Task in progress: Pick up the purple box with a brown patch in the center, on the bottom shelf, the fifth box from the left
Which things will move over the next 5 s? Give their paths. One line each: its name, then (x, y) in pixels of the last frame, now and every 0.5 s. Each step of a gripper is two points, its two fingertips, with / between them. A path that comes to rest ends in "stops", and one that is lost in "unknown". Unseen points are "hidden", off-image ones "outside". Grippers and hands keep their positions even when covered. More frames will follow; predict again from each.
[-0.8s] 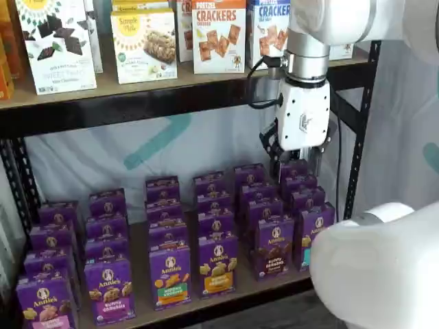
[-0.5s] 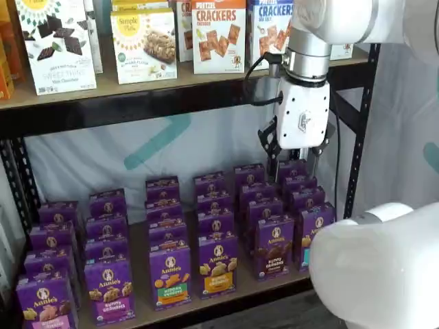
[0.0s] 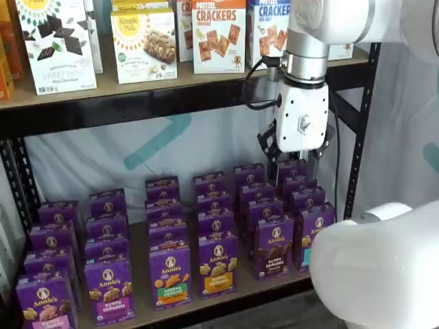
robot gripper: (276, 186)/(315, 180) (279, 192)/(316, 186) (281, 198)/(318, 192) (283, 205)/(318, 198) (283, 211)/(317, 204) (283, 218)/(317, 212) (283, 229)/(315, 223) (280, 240)/(309, 234) (281, 249)/(309, 243) (278, 249)/(307, 243) (273, 247)/(303, 240)

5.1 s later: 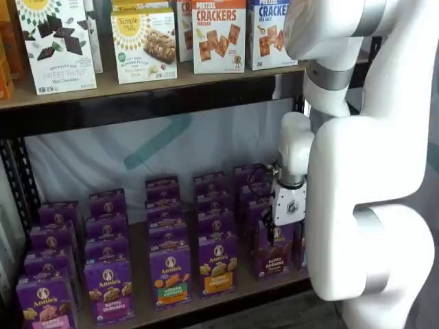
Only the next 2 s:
robot gripper: (272, 247)/(302, 240) (273, 239)/(302, 233) (276, 230)/(305, 224) (279, 230)/(307, 224) (281, 229)/(309, 224)

